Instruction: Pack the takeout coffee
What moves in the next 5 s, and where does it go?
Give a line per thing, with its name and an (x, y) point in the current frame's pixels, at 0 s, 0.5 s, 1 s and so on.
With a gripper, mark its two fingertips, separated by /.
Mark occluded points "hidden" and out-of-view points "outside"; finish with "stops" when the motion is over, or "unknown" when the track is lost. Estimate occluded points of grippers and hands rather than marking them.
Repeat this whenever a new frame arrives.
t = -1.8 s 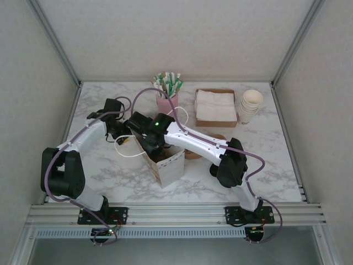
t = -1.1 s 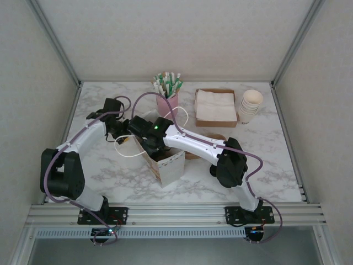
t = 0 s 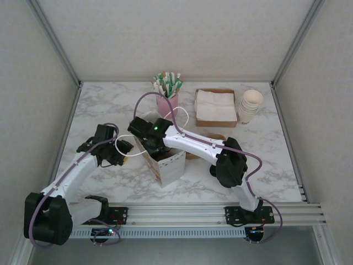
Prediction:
robot's left gripper: (126, 156)/(131, 149) (137, 159)/(140, 152) (138, 161)/(142, 154) (138, 162)/(142, 156) (138, 162)/(141, 156) (136, 162)/(140, 156) stops
robot's right gripper: (147, 151)/(159, 143) (148, 151)/(159, 143) (147, 151)/(159, 143) (147, 150)/(158, 143) (147, 150)/(158, 143) (147, 151)/(160, 142) (145, 149)/(160, 139) (144, 144)/(158, 136) (145, 143)/(159, 135) stops

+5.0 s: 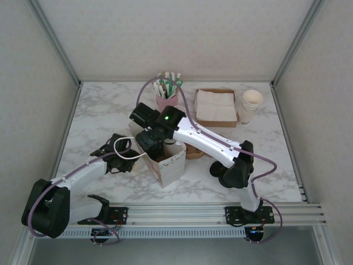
robot's left gripper: (134, 162)/(138, 157) (135, 159)/(139, 154) (137, 155)/(140, 150) (128, 149)/(133, 144) (103, 100)/(109, 95) (142, 86)/(147, 83) (148, 84)/(152, 81) (150, 85)/(154, 82) (151, 81)/(151, 81) (150, 80)/(150, 80) (145, 71)/(145, 71)
robot's right gripper: (144, 142)/(160, 132) (141, 133)/(160, 123) (144, 122)/(164, 113) (171, 89)/(190, 87) (187, 100)/(202, 101) (205, 118)/(219, 121) (207, 120)/(221, 123) (209, 120)/(223, 124) (211, 123)/(225, 127) (213, 126)/(227, 130) (213, 129)/(227, 132)

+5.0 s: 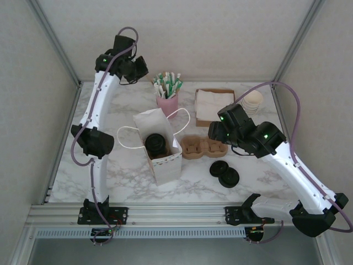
brown wrapped straw: (156, 88) (146, 80) (139, 86) (140, 101) (148, 117) (157, 134) (162, 144) (161, 146) (159, 148) (154, 149) (151, 149)
robot's left gripper: (145, 72)/(145, 72) (135, 64)/(135, 64) (121, 69)/(121, 69) (112, 102)/(112, 102) (126, 121)/(126, 121) (151, 123)/(151, 123) (157, 126)/(157, 126) (158, 129)/(158, 129) (150, 126)/(165, 125) (127, 107)/(146, 103) (100, 120)/(115, 107)
robot's right gripper: (213, 129)/(227, 132) (212, 130)/(227, 132) (208, 127)/(224, 128) (216, 122)/(232, 124) (216, 120)/(233, 122) (220, 119)/(237, 122) (222, 118)/(239, 122) (224, 117)/(242, 121) (224, 118)/(241, 121) (215, 113)/(231, 117) (208, 104)/(222, 107)

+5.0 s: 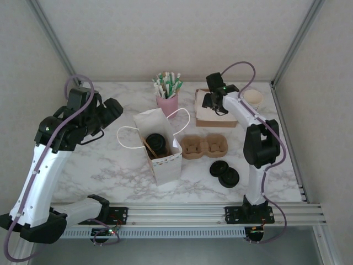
white napkin: (216, 106) (216, 106) (215, 107) (214, 79) (167, 99) (144, 126) (147, 133) (151, 135) (156, 138) (157, 140) (158, 142)
robot's left gripper: (99, 120)/(115, 107) (94, 117)/(110, 103) (96, 114)/(111, 100) (102, 112)/(117, 98) (115, 113)/(126, 103) (116, 123)/(127, 112) (115, 124)/(123, 116) (116, 125)/(121, 121) stops
robot's right gripper: (208, 103)/(222, 107) (210, 105)/(221, 108) (214, 105)/(215, 105) (225, 71)/(225, 71) (176, 98)/(176, 98) (152, 126)/(152, 126) (159, 130)/(159, 130) (154, 137)/(159, 135) (154, 132)/(165, 127) (147, 126)/(157, 122) (140, 139)/(145, 137)

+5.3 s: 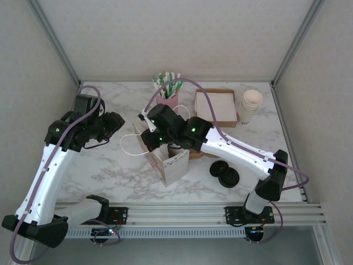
robot's left gripper: (114, 127)/(120, 121) (114, 127)/(120, 121) (113, 127)/(120, 121) (99, 121)/(115, 105) (82, 113)/(102, 99) (82, 130)/(103, 118) (84, 139)/(103, 129) (88, 133)/(107, 127) (91, 129)/(109, 123) (97, 126)/(116, 121) (99, 128)/(118, 125)
robot's right gripper: (143, 137)/(143, 137) (151, 130)/(151, 130) (154, 142)/(156, 141) (154, 118)/(170, 108) (220, 104)/(248, 98) (244, 135)/(268, 137) (238, 140)/(258, 142) (234, 137)/(253, 140) (229, 123)/(247, 124) (230, 128)/(248, 129) (230, 127)/(248, 128)

